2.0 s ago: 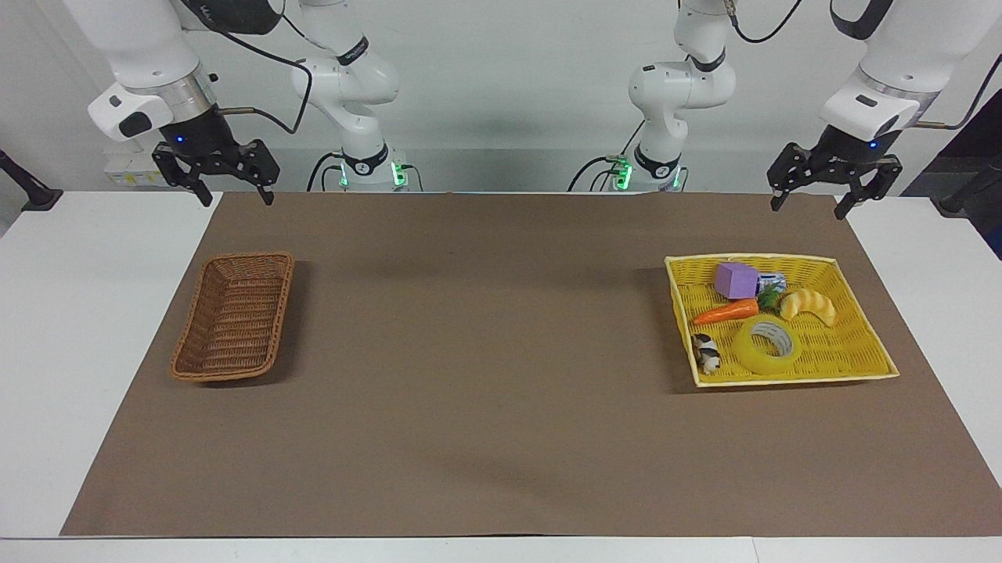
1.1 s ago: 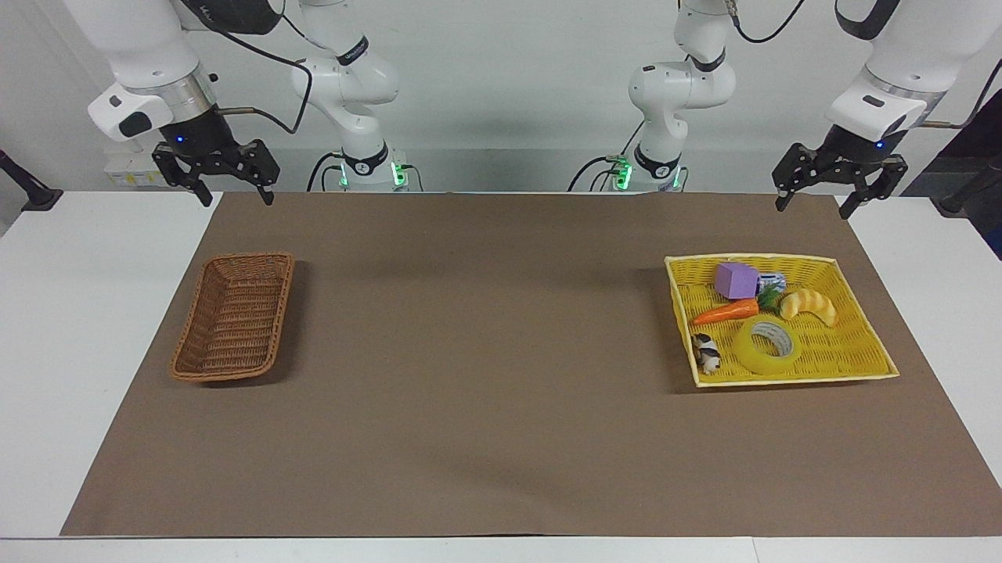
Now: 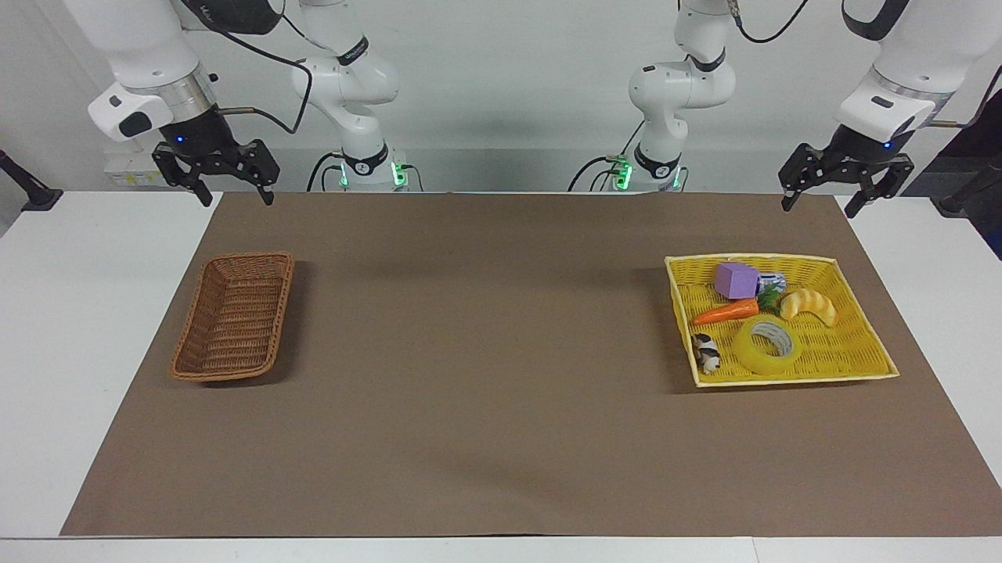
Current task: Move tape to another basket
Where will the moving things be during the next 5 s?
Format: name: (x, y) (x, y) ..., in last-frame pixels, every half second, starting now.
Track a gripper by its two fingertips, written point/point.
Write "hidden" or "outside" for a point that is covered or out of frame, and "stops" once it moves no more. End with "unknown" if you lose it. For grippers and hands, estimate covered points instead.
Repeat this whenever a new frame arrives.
robot's left gripper: (789, 207)/(848, 213) (795, 214)/(854, 219) (798, 234)/(856, 238) (792, 258)/(845, 261) (780, 277)/(831, 279) (767, 301)/(814, 302) (781, 336)/(825, 334) (784, 344)/(814, 343) (790, 343)/(799, 343) (798, 344)/(808, 344) (782, 340)/(792, 340)
robot's right gripper: (210, 202)/(268, 201) (210, 202)/(268, 201) (210, 202)/(268, 201) (210, 202)/(268, 201) (210, 202)/(268, 201) (210, 202)/(268, 201) (210, 202)/(268, 201) (211, 202)/(268, 201) (210, 202)/(267, 201) (235, 212)/(288, 208) (284, 234)/(329, 222)

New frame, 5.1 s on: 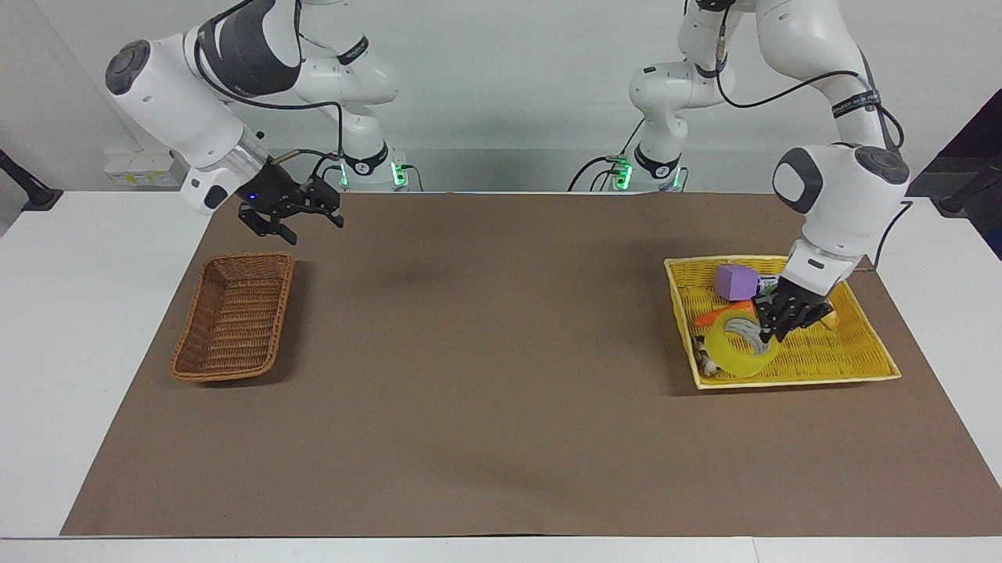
yellow tape roll: (742, 342) (662, 338) (588, 325) (551, 318) (530, 316) (515, 314) (509, 313) (509, 313) (508, 313) (482, 317) (434, 320)
robot's left gripper: (768, 340)/(778, 340) (685, 338)/(695, 338) (601, 323)/(611, 323) (569, 316)/(578, 316) (554, 315)/(563, 315) (534, 309)/(543, 309) (530, 308)/(538, 308) (529, 308)/(538, 308) (519, 306)/(552, 305) (561, 299)/(604, 300) (663, 292)/(715, 297)
robot's right gripper: (295, 240)/(339, 225) (362, 274)/(402, 255) (435, 288)/(476, 270) (458, 301)/(499, 283) (475, 304)/(516, 286) (485, 324)/(514, 312) (491, 327)/(495, 326) (491, 328)/(494, 326) (491, 327)/(494, 326) (472, 329)/(475, 328) (416, 334)/(419, 333)

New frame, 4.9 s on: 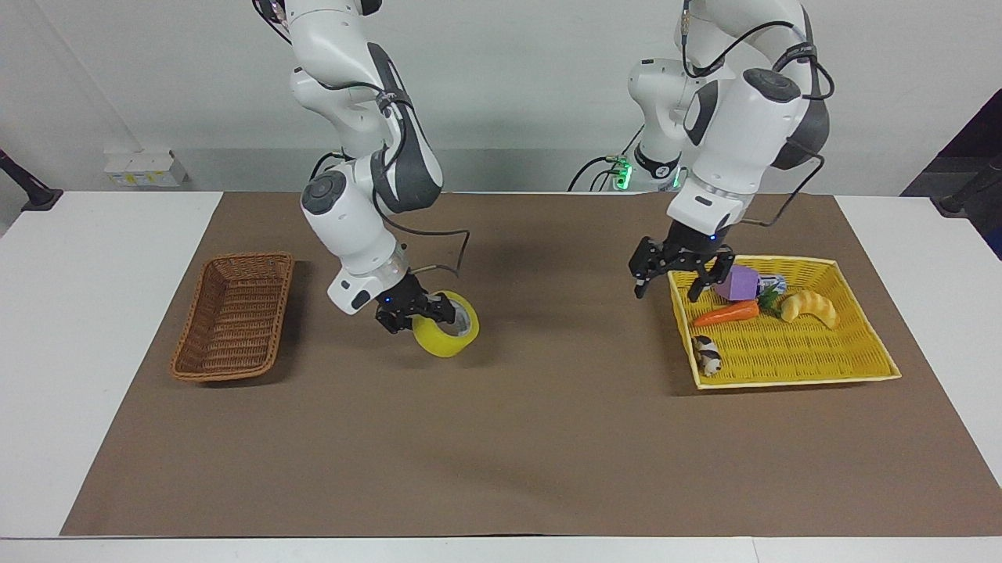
yellow tape roll: (445, 324) (391, 305) (315, 293) (252, 284) (240, 288) (231, 295) stops
robot's left gripper: (647, 296)/(696, 299) (720, 265)/(778, 272) (751, 235)/(810, 243) (753, 220)/(810, 228) (754, 219)/(812, 226) (764, 222)/(823, 227) stops
robot's right gripper: (425, 335)/(428, 334) (373, 315)/(376, 314) (297, 302)/(299, 302) (229, 293)/(232, 293) (220, 293)/(229, 292) (199, 291)/(243, 286) (193, 293)/(240, 287) (189, 295)/(244, 291) (229, 267)/(286, 268) (232, 210)/(290, 210) (225, 189)/(283, 190)

